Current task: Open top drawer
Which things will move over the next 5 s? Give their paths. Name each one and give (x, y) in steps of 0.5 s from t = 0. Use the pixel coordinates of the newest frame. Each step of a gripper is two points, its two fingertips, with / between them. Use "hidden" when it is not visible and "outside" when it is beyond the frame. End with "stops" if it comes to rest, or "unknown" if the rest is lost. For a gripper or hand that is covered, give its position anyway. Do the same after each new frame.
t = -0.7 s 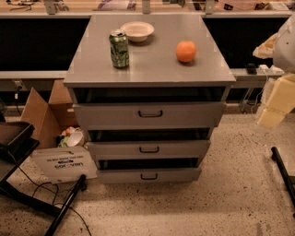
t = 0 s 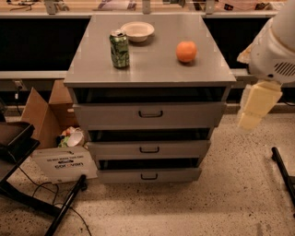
grey drawer with black handle: (150, 110) (150, 110) (150, 110) (150, 110) (150, 110) (150, 110) (150, 110) (150, 111) (150, 115) (151, 119) (151, 122)
robot gripper with yellow fingers: (243, 133)/(238, 122) (220, 139)/(216, 130) (196, 145)/(194, 137) (190, 140)/(188, 133) (186, 140)/(184, 131) (186, 140)/(184, 131) (184, 136)/(183, 128) (186, 127)/(185, 122) (188, 128)/(187, 124) (191, 133)/(190, 129) (194, 138)/(193, 135)

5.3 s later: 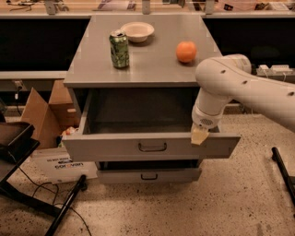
grey drawer with black handle: (151, 125) (151, 129) (151, 132) (152, 137) (153, 139) (152, 143) (152, 147) (153, 149) stops
robot gripper with yellow fingers: (196, 144)/(195, 140) (198, 152)/(197, 147) (200, 159)/(199, 154) (203, 167)/(202, 162) (206, 173)/(205, 168) (207, 181)/(206, 176) (210, 190)/(209, 184) (212, 195)/(211, 190) (212, 196)/(211, 190) (212, 199)/(210, 190) (212, 201)/(209, 190)

